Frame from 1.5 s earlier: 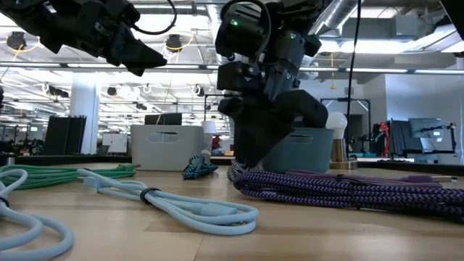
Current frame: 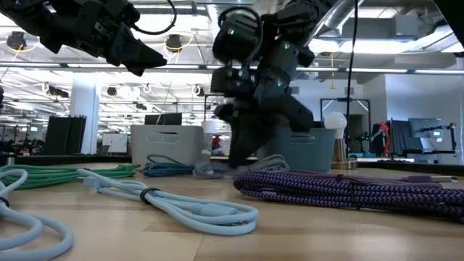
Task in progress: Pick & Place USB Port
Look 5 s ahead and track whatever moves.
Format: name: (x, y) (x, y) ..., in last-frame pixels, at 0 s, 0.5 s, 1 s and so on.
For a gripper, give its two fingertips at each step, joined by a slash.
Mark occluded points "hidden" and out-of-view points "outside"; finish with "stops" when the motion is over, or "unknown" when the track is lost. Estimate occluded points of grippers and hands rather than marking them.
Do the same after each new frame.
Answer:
black-and-white braided cable: (241, 167) (222, 119) (203, 70) (193, 82) (178, 110) (182, 127) (185, 128) stops
robot's left gripper: (165, 63)/(161, 59) (166, 64)/(163, 60) (168, 66)/(165, 63) (170, 57)/(167, 53) (181, 59)/(178, 56) (181, 60)/(179, 56) (182, 64)/(180, 61) (182, 64)/(180, 61) (180, 60)/(177, 56) (176, 73)/(174, 66) (178, 107)/(178, 101)
robot's right gripper: (229, 165)/(229, 164) (206, 75)/(206, 75) (195, 60)/(195, 60) (195, 66)/(195, 66) (187, 68)/(187, 68) (204, 75)/(204, 75) (265, 71)/(265, 71) (286, 65)/(286, 65) (306, 55)/(306, 55) (329, 52)/(329, 52) (345, 40)/(345, 40)

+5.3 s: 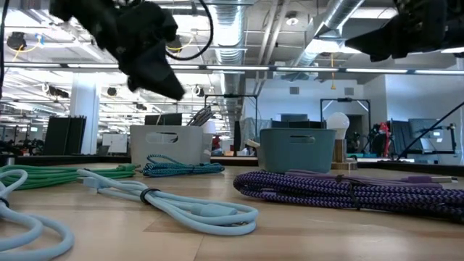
black-and-white braided cable: (188, 130) (188, 130) (190, 130) (192, 130) (193, 130) (195, 130) (196, 130) stops
teal braided cable: (183, 167) (183, 167) (183, 167) (183, 167) (185, 167) (189, 166) (197, 149) (210, 83) (194, 92) (181, 125) hidden
robot's left gripper: (182, 97)/(183, 93) (159, 117)/(161, 116) (177, 123)/(179, 121) (168, 154)/(175, 150) (166, 164)/(175, 162) (165, 167)/(166, 166) (183, 137)/(183, 137) (194, 69)/(194, 69) (181, 88)/(181, 88) (172, 121)/(173, 121) (170, 130)/(172, 130)
robot's right gripper: (345, 43)/(345, 43) (349, 47)/(349, 47) (360, 45)/(360, 45) stops

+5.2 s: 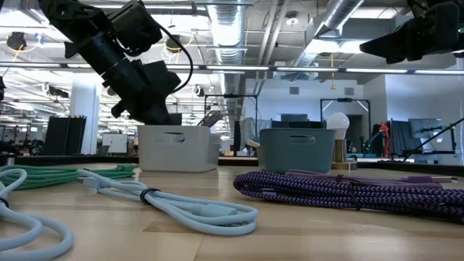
green cable: (64, 175) (64, 175) (64, 175) (64, 175) (64, 175) (64, 175) (64, 175) (64, 175) (66, 175) (70, 175) (75, 174)
robot's left gripper: (169, 130)/(173, 129) (183, 89)/(184, 85) (162, 54)/(162, 48) (143, 34)/(143, 34) (85, 78)/(85, 78) (81, 79)/(82, 78) (48, 119)/(57, 118) (76, 145)/(94, 137) (81, 166)/(104, 153) (97, 184)/(119, 170) (102, 185)/(106, 183)

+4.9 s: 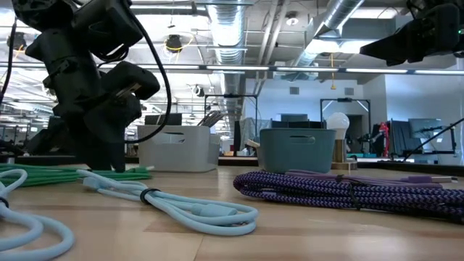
green cable: (72, 175) (83, 173) (147, 121) (199, 70) (218, 65) (234, 62) (239, 63) (239, 63) (239, 61) (240, 58) (258, 63)
robot's left gripper: (99, 187)/(109, 181) (120, 176)/(120, 175) (183, 89)/(183, 88) (213, 55)/(213, 55) (226, 50)/(226, 50) (239, 48)/(239, 47) (244, 47)/(244, 47) (245, 47)/(245, 47) (246, 43)/(246, 43) (247, 42)/(247, 42) (246, 44)/(247, 38)
robot's right gripper: (360, 51)/(360, 51) (360, 51)/(360, 51) (360, 53)/(360, 53) (354, 45)/(354, 45) (323, 50)/(323, 50) (296, 58)/(297, 61) (252, 72)/(254, 76) (230, 70)/(233, 75) (230, 68)/(233, 72) (232, 70)/(232, 71) (232, 74)/(232, 74)

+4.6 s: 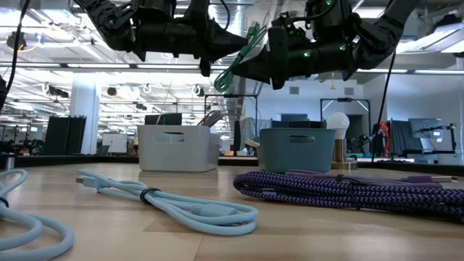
green cable: (240, 58) (263, 64) (285, 69) hidden hidden hidden hidden hidden hidden hidden hidden
robot's left gripper: (247, 43)/(247, 42) (246, 45)/(247, 37) (231, 29)/(231, 21) (213, 9)/(212, 2) (200, 15)/(201, 9) (200, 16)/(201, 11) (200, 19)/(201, 14) (200, 21)/(200, 15) (200, 20)/(200, 15) (198, 23)/(199, 19) (162, 42)/(161, 38)
robot's right gripper: (232, 71)/(232, 71) (232, 75)/(232, 75) (274, 68)/(274, 68) (300, 107)/(300, 107) (300, 133)/(300, 133) (299, 134)/(299, 136) (292, 121)/(294, 123) (287, 105)/(287, 108) (287, 105)/(287, 108) (267, 75)/(268, 79) (311, 71)/(310, 75)

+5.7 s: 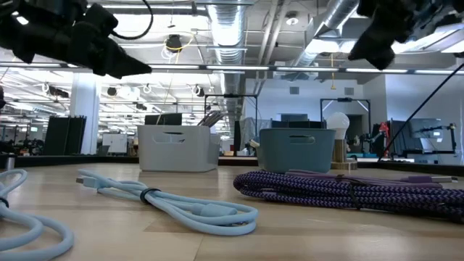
plain mauve cable: (367, 181) (367, 181) (367, 181) (367, 181) (367, 181) (367, 181) (366, 181) (364, 180) (350, 167) (309, 110) (292, 92)
robot's left gripper: (151, 70)/(151, 70) (144, 57)/(144, 57) (139, 47)/(138, 46) (139, 47)/(139, 46) (139, 46)/(139, 45) (139, 45)/(139, 44) (141, 51)/(141, 50) stops
robot's right gripper: (350, 52)/(349, 58) (352, 70)/(351, 75) (332, 96)/(332, 99) (299, 79)/(299, 85) (293, 68)/(294, 77) (339, 131)/(343, 136) (366, 178)/(371, 180) (355, 199)/(363, 198) (361, 199)/(362, 199) (298, 96)/(298, 96) (292, 99)/(292, 99)

